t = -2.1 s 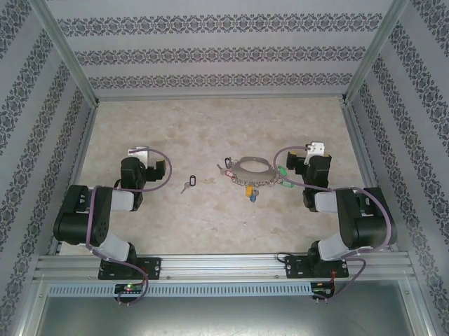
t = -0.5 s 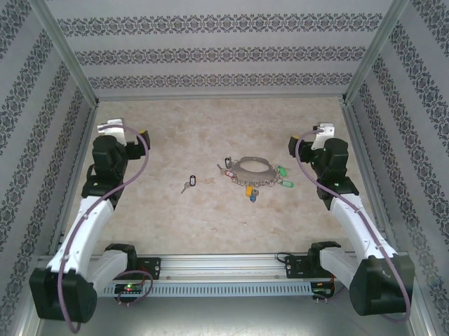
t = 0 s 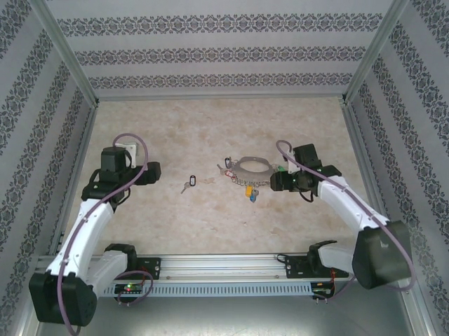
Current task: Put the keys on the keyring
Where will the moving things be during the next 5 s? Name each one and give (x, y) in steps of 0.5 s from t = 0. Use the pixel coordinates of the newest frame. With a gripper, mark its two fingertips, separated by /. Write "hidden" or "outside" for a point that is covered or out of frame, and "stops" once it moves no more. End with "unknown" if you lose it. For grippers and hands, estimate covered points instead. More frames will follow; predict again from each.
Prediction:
robot's left gripper: (130, 167)/(156, 167) (137, 172)/(161, 171) stops
robot's right gripper: (274, 183)/(290, 183) (262, 187)/(272, 184) (263, 189)/(268, 187) (262, 181)/(265, 179) (260, 182)/(264, 180) (258, 179)/(263, 177) (257, 183)/(263, 180) (259, 183)/(264, 181) (259, 180)/(265, 177) (261, 180)/(266, 177) (263, 187)/(267, 185)

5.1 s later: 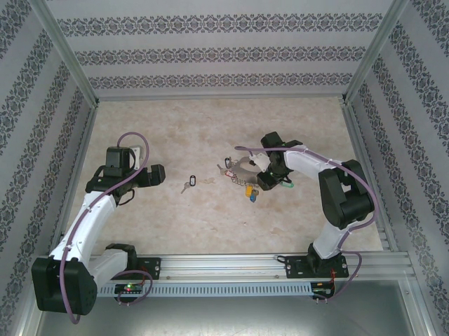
large metal keyring with tagged keys: (254, 173) (253, 172) (251, 171) (251, 171) (251, 171) (250, 171) (249, 171) (243, 177) (248, 179) (245, 177) (241, 181)
robot's left gripper: (137, 175)/(161, 172) (137, 175)/(161, 172) (137, 175)/(161, 172) (138, 175)/(162, 173) (138, 175)/(162, 173) (138, 175)/(162, 173) (138, 175)/(162, 173) (150, 171)/(171, 170) (189, 149)/(203, 157) (223, 158)/(227, 173) (234, 172)/(235, 186)
robot's right gripper: (263, 187)/(267, 184) (261, 185)/(265, 183) (260, 182)/(263, 181) (257, 181)/(259, 180) (258, 183)/(261, 181) (257, 181)/(258, 180) (256, 183)/(258, 182) (254, 178)/(255, 178) (250, 168)/(251, 168) (247, 165)/(248, 165) (243, 176)/(243, 176)

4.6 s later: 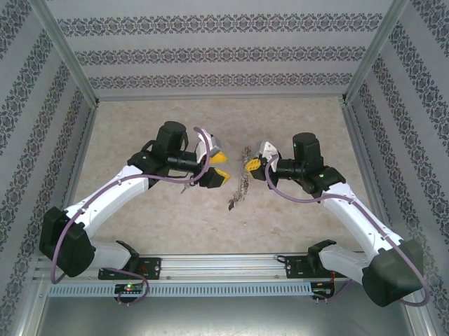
large metal keyring with tagged keys: (243, 176) (240, 182) (238, 185) (238, 186) (239, 188) (237, 192) (218, 197) (208, 199) (209, 199) (215, 198) (222, 196)
robot's left gripper: (227, 161)/(230, 177) (235, 175)/(235, 188) (237, 178)/(237, 186) (236, 181)/(236, 181) (236, 182)/(236, 182) (240, 182)/(240, 182) (238, 176)/(238, 176) (187, 160)/(194, 164) (163, 187)/(178, 180) (175, 196)/(188, 188) (182, 192)/(196, 184)
robot's right gripper: (246, 168)/(246, 168) (243, 177)/(243, 177) (238, 180)/(238, 179) (237, 182)/(237, 181) (240, 181)/(240, 177) (243, 185)/(244, 175) (244, 186)/(245, 182) (233, 194)/(234, 184) (202, 188)/(209, 181) (219, 195)/(229, 191) (236, 191)/(245, 189)

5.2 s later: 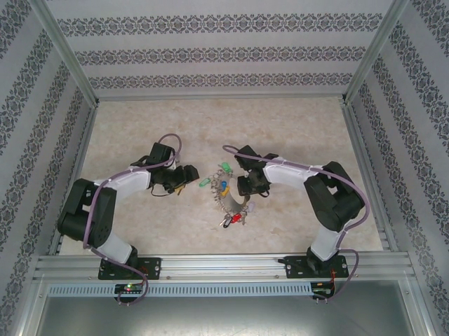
large metal keyring with tagged keys: (231, 193) (257, 190) (257, 190) (258, 190) (258, 190) (258, 190) (257, 190) (258, 190) (244, 177) (240, 171) (243, 159)
robot's left gripper: (184, 186)/(198, 178) (187, 175)/(200, 169) (184, 183)/(197, 177) (184, 183)/(197, 177) (184, 184)/(197, 179) (184, 184)/(197, 179) (184, 185)/(196, 179) (187, 185)/(199, 180) (211, 164)/(222, 164) (224, 160)/(235, 165) (223, 158)/(233, 168)
robot's right gripper: (244, 191)/(253, 190) (257, 180)/(267, 178) (249, 194)/(251, 187) (244, 192)/(244, 185) (245, 187)/(245, 182) (245, 187)/(245, 182) (242, 187)/(242, 184) (243, 182)/(243, 182) (245, 168)/(245, 167) (242, 157)/(242, 156) (244, 145)/(244, 145)

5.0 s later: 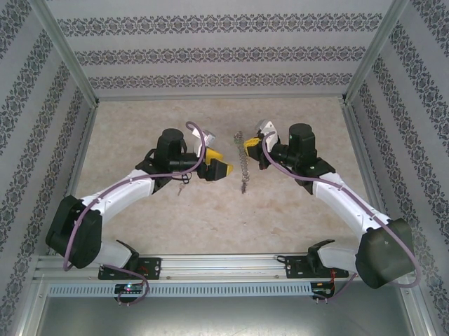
large metal keyring with tagged keys: (243, 159) (239, 159) (236, 164) stops
robot's left gripper: (223, 158)/(232, 168) (217, 161)/(227, 175) (221, 154)/(226, 170) (225, 157)/(228, 168) (229, 157)/(231, 165) (230, 155)/(232, 162) stops
robot's right gripper: (244, 145)/(244, 145) (242, 145)/(243, 145) (238, 150)/(238, 149) (235, 151)/(235, 150) stops

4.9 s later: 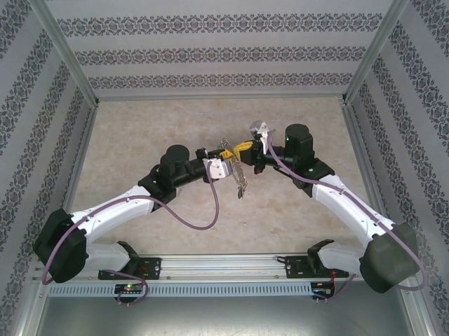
large metal keyring with tagged keys: (235, 165) (235, 165) (235, 166) (235, 167) (234, 172) (235, 180) (233, 183) stops
robot's left gripper: (232, 155)/(233, 158) (233, 154)/(234, 159) (234, 155)/(235, 159) (235, 159)/(235, 159) (233, 164)/(233, 164) (235, 171)/(235, 171) (233, 174)/(233, 174) stops
robot's right gripper: (234, 150)/(235, 150) (234, 150)/(235, 150) (234, 150)/(235, 150) (234, 151)/(234, 151) (236, 161)/(238, 157) (243, 180)/(245, 171) (243, 188)/(244, 177) (232, 195)/(232, 183) (239, 198)/(239, 187) (243, 183)/(244, 177) (235, 177)/(236, 171)

